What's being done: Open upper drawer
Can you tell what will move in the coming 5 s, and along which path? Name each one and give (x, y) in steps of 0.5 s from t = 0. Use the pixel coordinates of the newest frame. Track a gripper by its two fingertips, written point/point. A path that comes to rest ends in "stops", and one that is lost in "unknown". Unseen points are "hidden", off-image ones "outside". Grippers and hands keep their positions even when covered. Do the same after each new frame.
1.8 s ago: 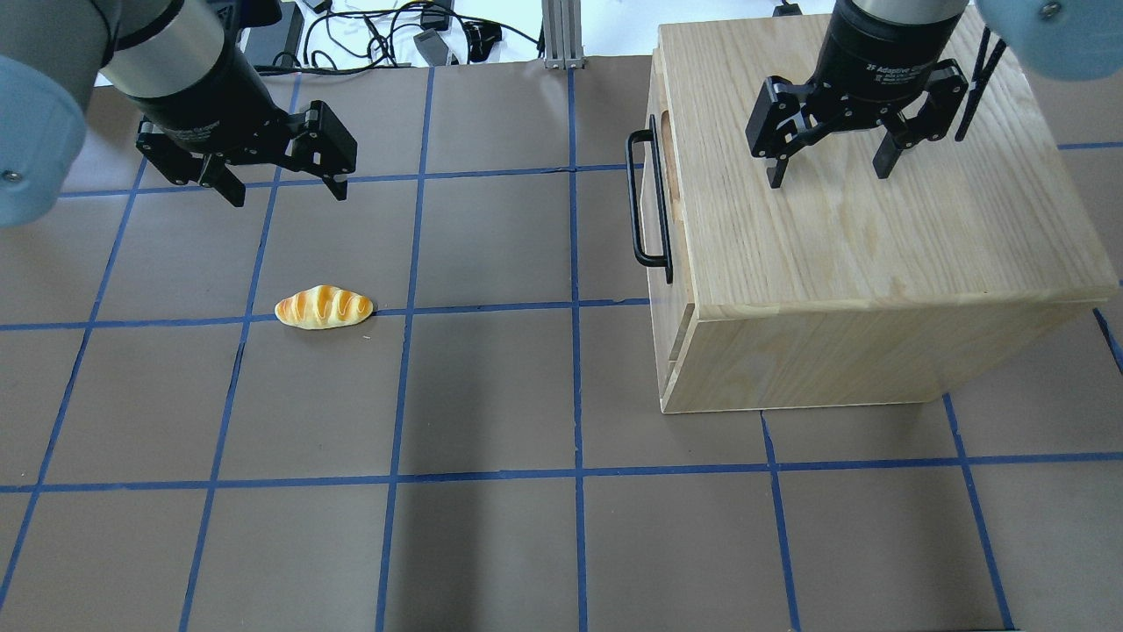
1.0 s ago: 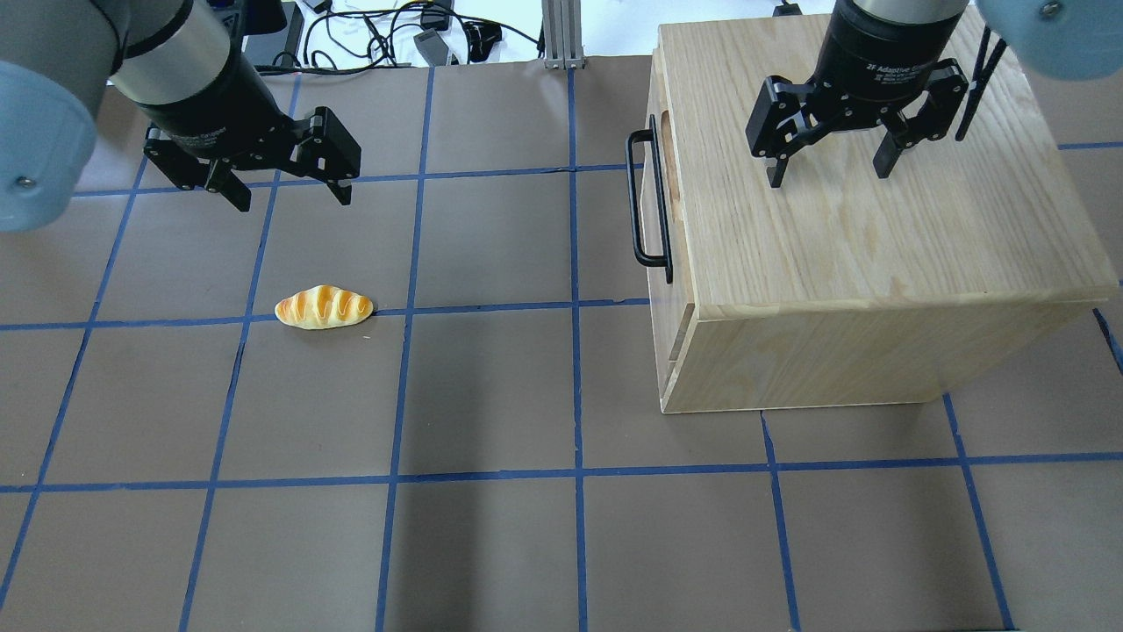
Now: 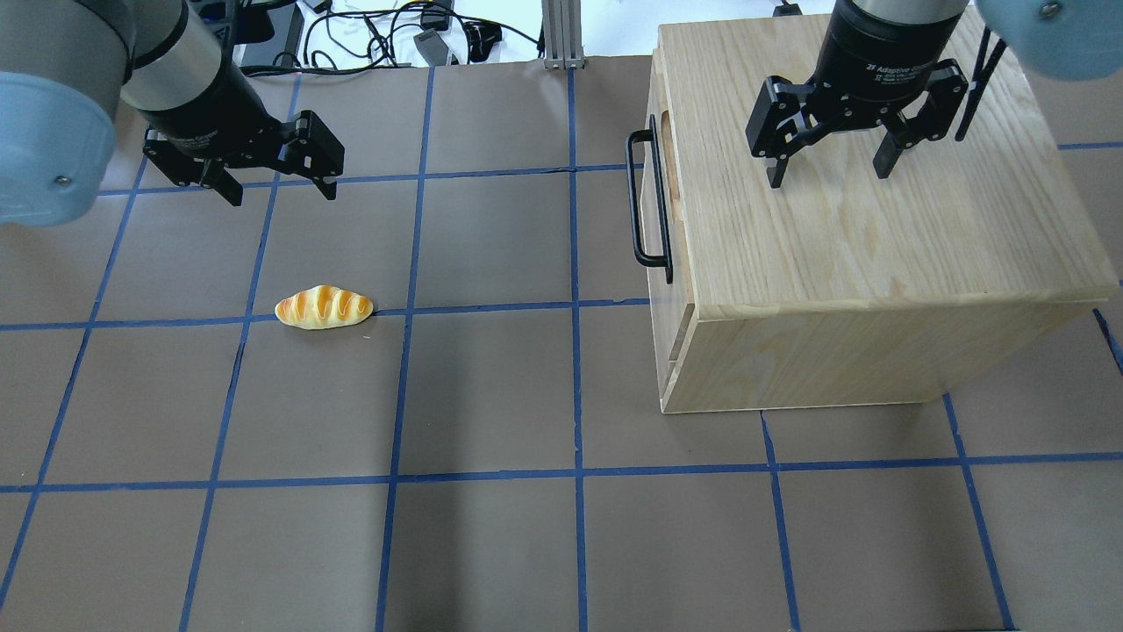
robot's left gripper: (256, 198)/(340, 190) (350, 194)/(425, 167) (457, 217)/(532, 187) (529, 214)/(602, 176) (570, 218)/(641, 177) (571, 224)/(642, 185) (570, 228)/(641, 192) (570, 231)/(641, 196) (567, 233)/(638, 200) (564, 240)/(635, 209) (556, 244)/(628, 217)

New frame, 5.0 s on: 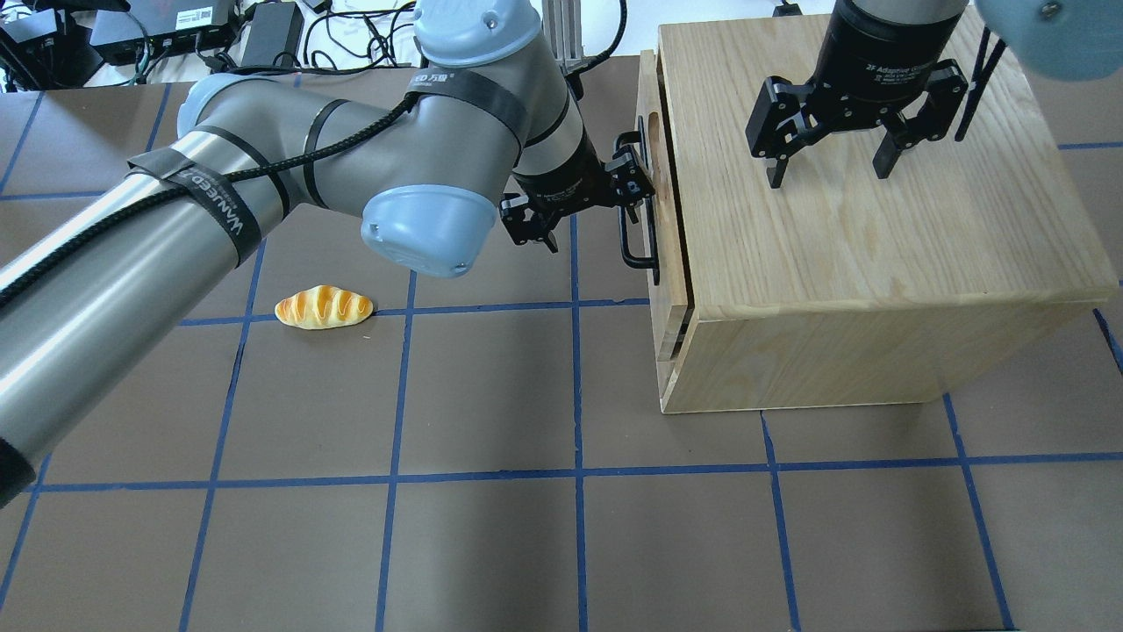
wooden drawer with black handle: (800, 195) (789, 196) (778, 197) (763, 198) (749, 199) (735, 200) (707, 201) (681, 202) (663, 203) (648, 204) (642, 204)
robot's left gripper: (556, 244)/(628, 218) (545, 246)/(617, 222) (527, 245)/(599, 223) (512, 249)/(584, 231) (502, 247)/(574, 228) (481, 246)/(554, 230) (454, 241)/(528, 227) (437, 240)/(511, 227) (415, 238)/(489, 225) (399, 236)/(473, 223) (395, 233)/(470, 219)

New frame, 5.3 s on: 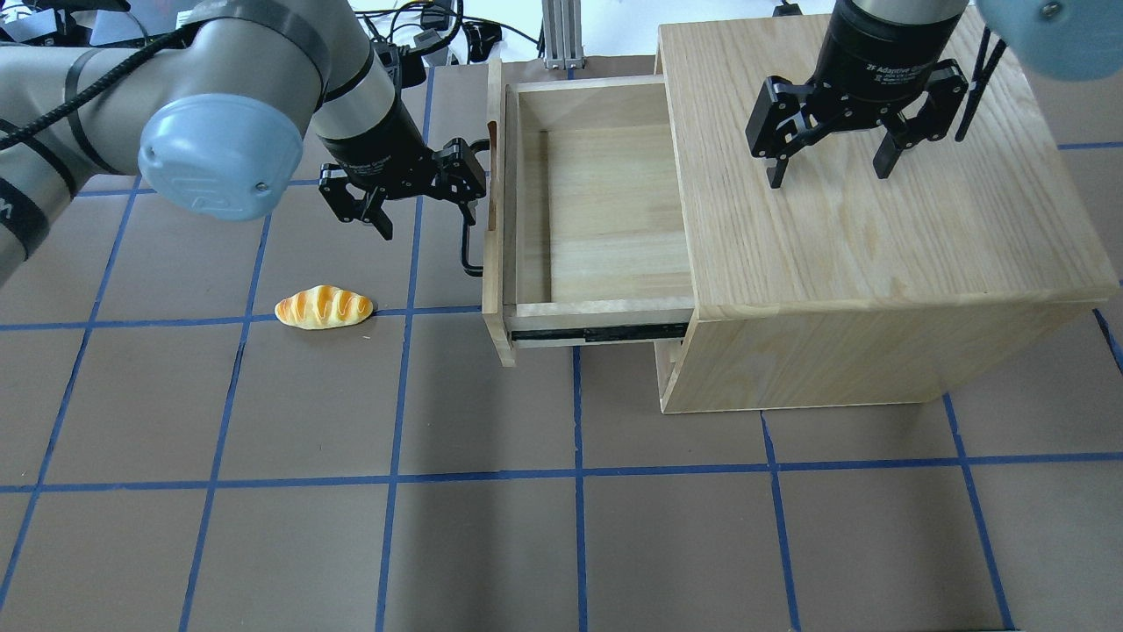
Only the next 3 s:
robot's left gripper: (387, 231)/(464, 216) (337, 232)/(426, 222) (228, 220)/(323, 217) (207, 196)/(300, 190) (220, 194)/(312, 187) (224, 203)/(315, 197) (225, 210)/(316, 204)

